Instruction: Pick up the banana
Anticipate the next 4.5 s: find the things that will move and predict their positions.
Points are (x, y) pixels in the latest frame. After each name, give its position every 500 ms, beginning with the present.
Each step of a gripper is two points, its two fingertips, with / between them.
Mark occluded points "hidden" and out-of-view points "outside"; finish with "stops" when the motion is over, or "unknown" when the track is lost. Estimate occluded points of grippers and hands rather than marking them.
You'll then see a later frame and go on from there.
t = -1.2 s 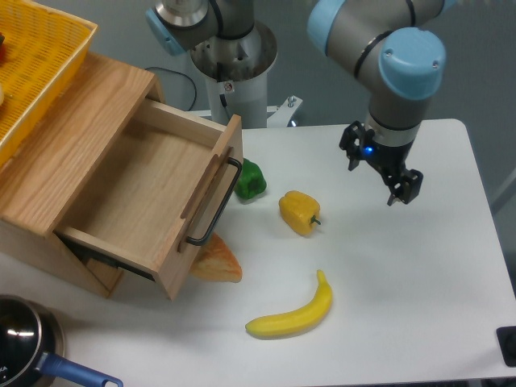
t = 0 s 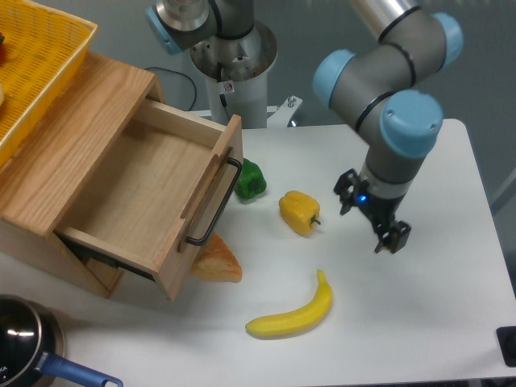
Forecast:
yellow banana: (298, 315) (298, 315) (298, 315) (298, 315) (298, 315) (298, 315) (296, 314) (294, 307) (300, 298) (320, 270)
gripper: (379, 249)/(346, 215) (365, 267)/(335, 231) (359, 294)/(330, 258) (349, 309)/(318, 277) (341, 318)/(312, 285) (336, 320)/(308, 289) (330, 318)/(309, 294) (323, 310)/(315, 301) (326, 302)/(320, 296) (355, 268)/(349, 262)

